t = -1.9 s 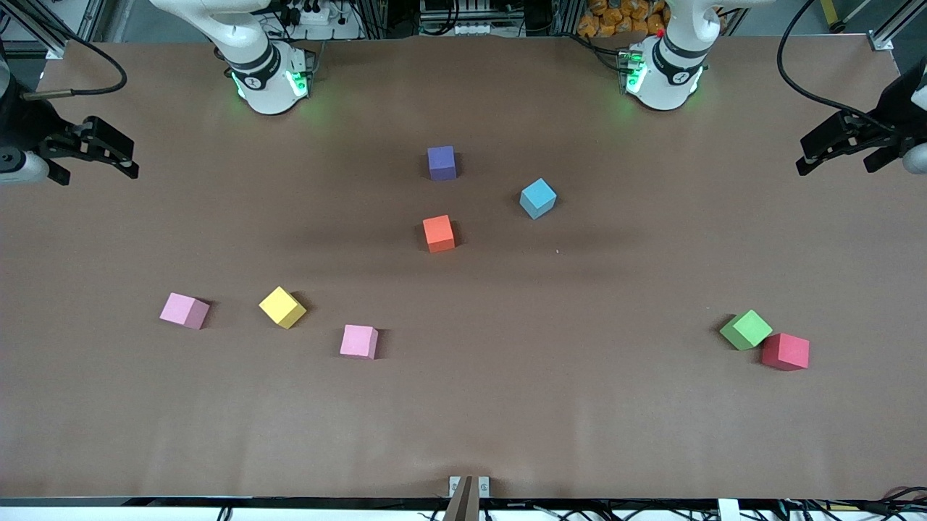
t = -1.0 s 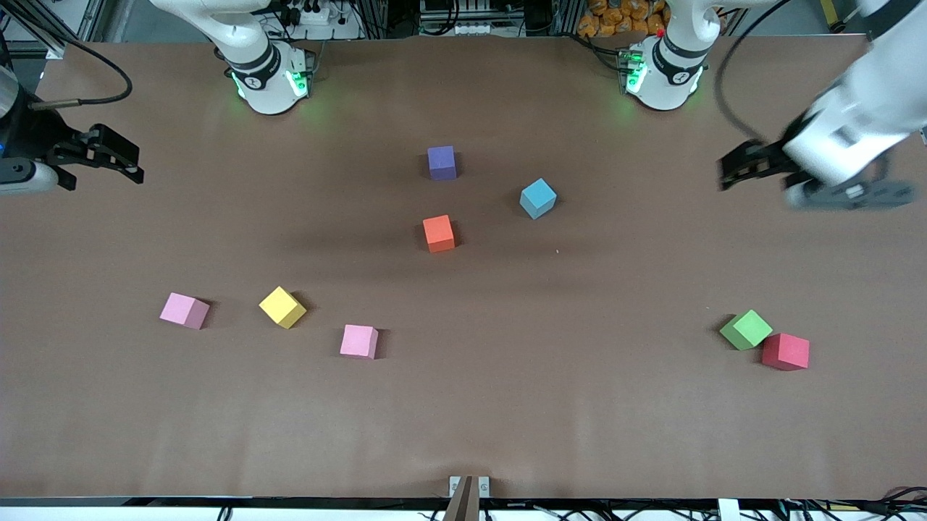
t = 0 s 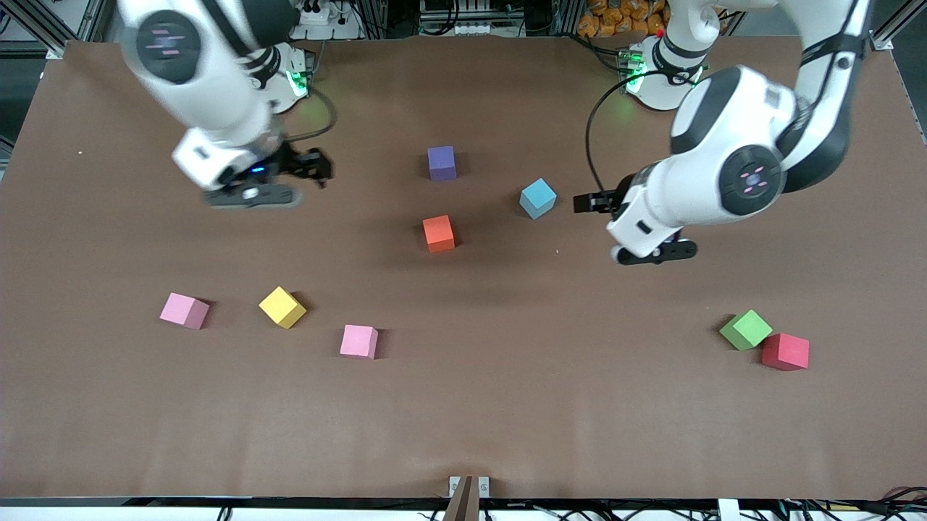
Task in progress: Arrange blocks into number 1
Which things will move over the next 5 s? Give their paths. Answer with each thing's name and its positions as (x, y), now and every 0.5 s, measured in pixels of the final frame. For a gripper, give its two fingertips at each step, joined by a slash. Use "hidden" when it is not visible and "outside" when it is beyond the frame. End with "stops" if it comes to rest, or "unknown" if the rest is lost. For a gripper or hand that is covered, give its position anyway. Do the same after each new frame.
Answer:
robot's left gripper: (582, 206)/(628, 201) (571, 215)/(616, 210) (567, 232)/(609, 225) (583, 245)/(621, 228) (583, 247)/(618, 229) (567, 240)/(602, 223) (558, 238)/(591, 220) (550, 237)/(583, 219) (548, 246)/(581, 228) (545, 253)/(581, 237) (505, 254)/(543, 242)
robot's right gripper: (266, 186)/(317, 184) (363, 156)/(408, 154) (410, 145)/(449, 144) (413, 159)/(449, 157) (419, 156)/(454, 155) (420, 154)/(454, 154) (425, 161)/(452, 161) (429, 168)/(451, 168) (435, 171)/(455, 172) (432, 171)/(457, 173) (430, 173)/(465, 175)

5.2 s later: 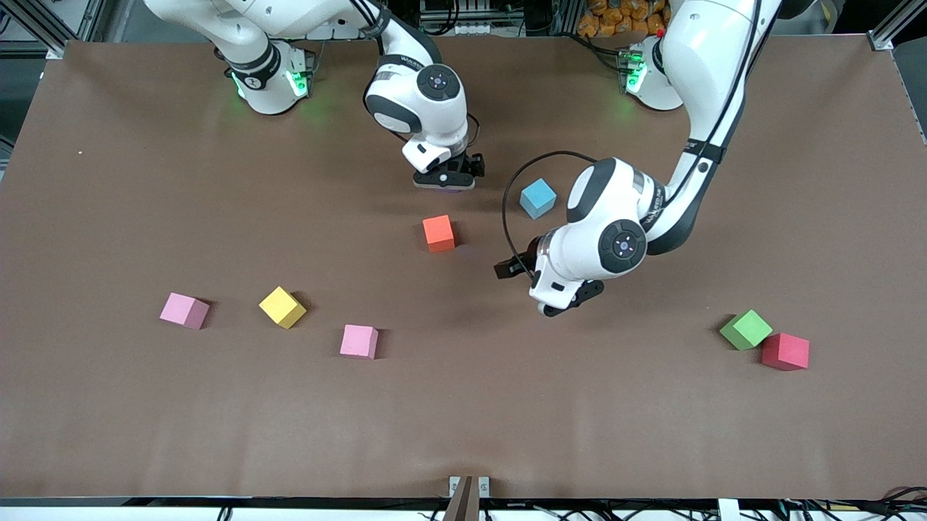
orange block: (439, 233) (439, 233) (439, 233) (439, 233) (440, 234) (439, 229) (443, 211) (445, 202) stops
robot's left gripper: (501, 267)/(537, 251) (497, 271)/(534, 258) (567, 285)/(609, 280) (656, 295)/(699, 286) (710, 298)/(749, 283) (741, 321)/(770, 297) (733, 338)/(759, 312) (725, 341)/(751, 315) (733, 339)/(758, 313) stops
robot's right gripper: (433, 180)/(469, 181) (421, 211)/(459, 209) (417, 230)/(454, 226) (420, 230)/(456, 226) (427, 230)/(451, 228) (428, 223)/(450, 223) (432, 205)/(453, 205) (434, 196)/(454, 196) stops

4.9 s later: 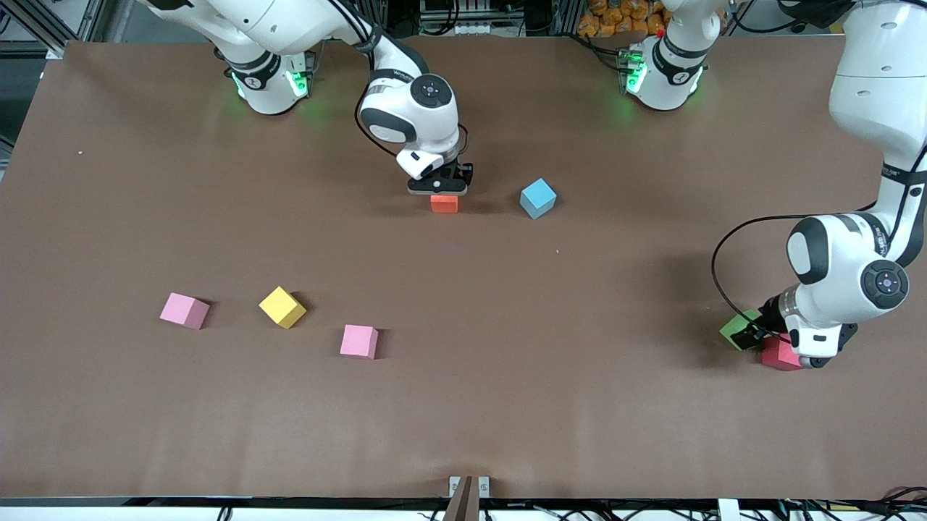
green block: (746, 330) (746, 330) (698, 319) (640, 306) hidden hidden hidden hidden hidden (443, 214) (443, 214)
pink block: (359, 342) (359, 342) (359, 342) (359, 342) (359, 342) (359, 342) (359, 342) (359, 342) (359, 342) (362, 341) (376, 333)
robot's left gripper: (736, 339)/(761, 314) (733, 342)/(757, 317) (722, 342)/(739, 328) (654, 324)/(674, 311) (547, 275)/(568, 265) (488, 240)/(511, 233) (456, 222)/(478, 221) (439, 211)/(461, 212) (436, 211)/(457, 211) (430, 209)/(456, 208) (427, 211)/(464, 209)
robot's right gripper: (432, 190)/(456, 191) (417, 202)/(454, 205) (372, 248)/(412, 256) (352, 285)/(393, 285) (337, 315)/(377, 316) (335, 326)/(375, 329) (335, 332)/(374, 334) (337, 336)/(376, 338) (341, 342)/(369, 344) (344, 344)/(369, 345) (359, 333)/(382, 333)

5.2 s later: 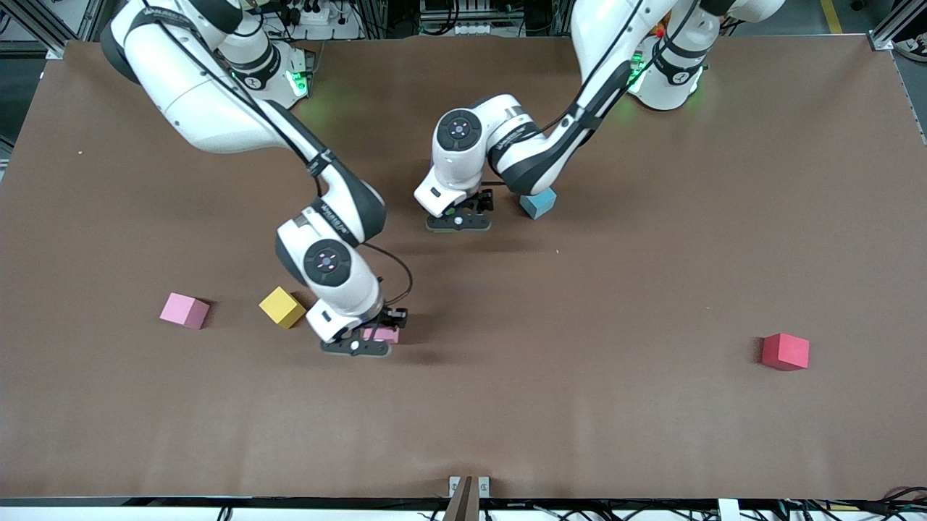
pink block: (382, 330) (426, 287) (442, 251) (443, 246) (445, 241) stops
robot's left gripper: (437, 212)/(475, 212) (473, 202)/(511, 207) (501, 175)/(537, 187) (520, 162)/(555, 176) (533, 165)/(567, 181) (531, 167)/(561, 187) (526, 179)/(554, 201) stops
robot's right gripper: (370, 326)/(393, 328) (412, 287)/(435, 289) (431, 252)/(452, 252) (435, 246)/(456, 245) (435, 245)/(456, 243) (435, 244)/(456, 242) (433, 240)/(457, 238) (421, 244)/(458, 242) (373, 277)/(413, 280) (298, 301)/(337, 310) (286, 298)/(325, 309)

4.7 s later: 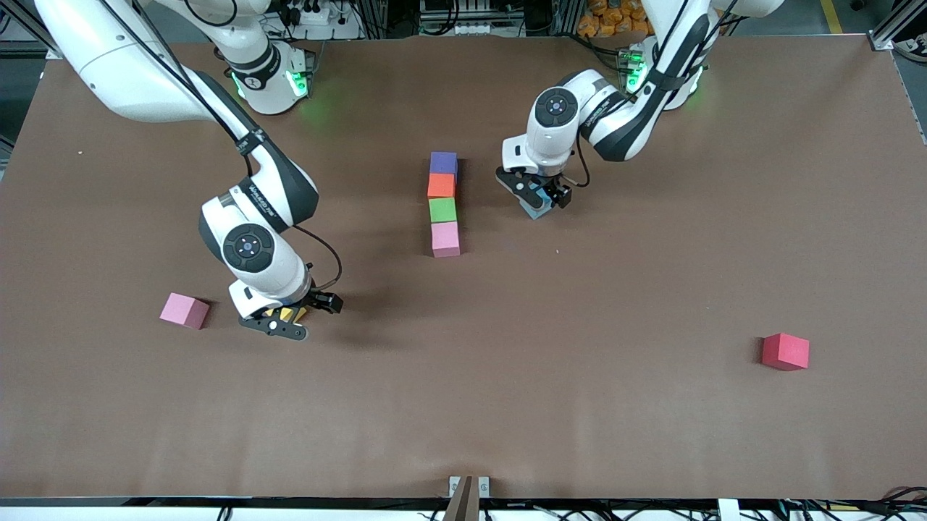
light blue block: (537, 198) (537, 198) (536, 198) (536, 197) hidden (533, 232) (516, 222) (501, 192) (494, 154) (508, 138) (503, 131)
robot's left gripper: (525, 181)/(552, 203) (524, 180)/(551, 202) (520, 183)/(544, 203) (527, 195)/(544, 208) (535, 214)/(557, 224) (521, 221)/(547, 227) (502, 228)/(528, 230) (475, 184)/(500, 185) (484, 152)/(506, 157) (498, 130)/(519, 137) (492, 120)/(513, 127)
robot's right gripper: (291, 300)/(330, 310) (280, 298)/(318, 309) (280, 297)/(319, 308) (279, 297)/(318, 308) (277, 297)/(317, 308) (248, 304)/(288, 315) (214, 310)/(255, 322) (185, 302)/(226, 311) (169, 281)/(212, 286) (165, 257)/(210, 259) (161, 253)/(206, 256)

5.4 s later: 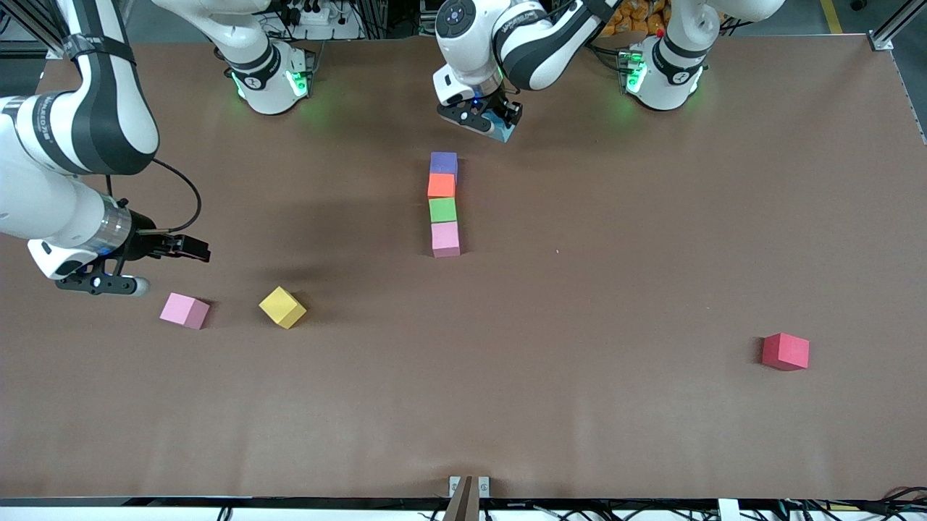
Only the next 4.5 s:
light blue block: (498, 124) (486, 112) (468, 115) (457, 130) (451, 138) (450, 139) (452, 136) (456, 129) stops
robot's left gripper: (488, 116)/(508, 124) (477, 102)/(496, 110) (461, 104)/(480, 112) (446, 118)/(468, 124) (440, 120)/(462, 124) (440, 120)/(462, 125) (441, 116)/(462, 120) (451, 109)/(472, 113) (446, 116)/(467, 120) (444, 118)/(464, 122)

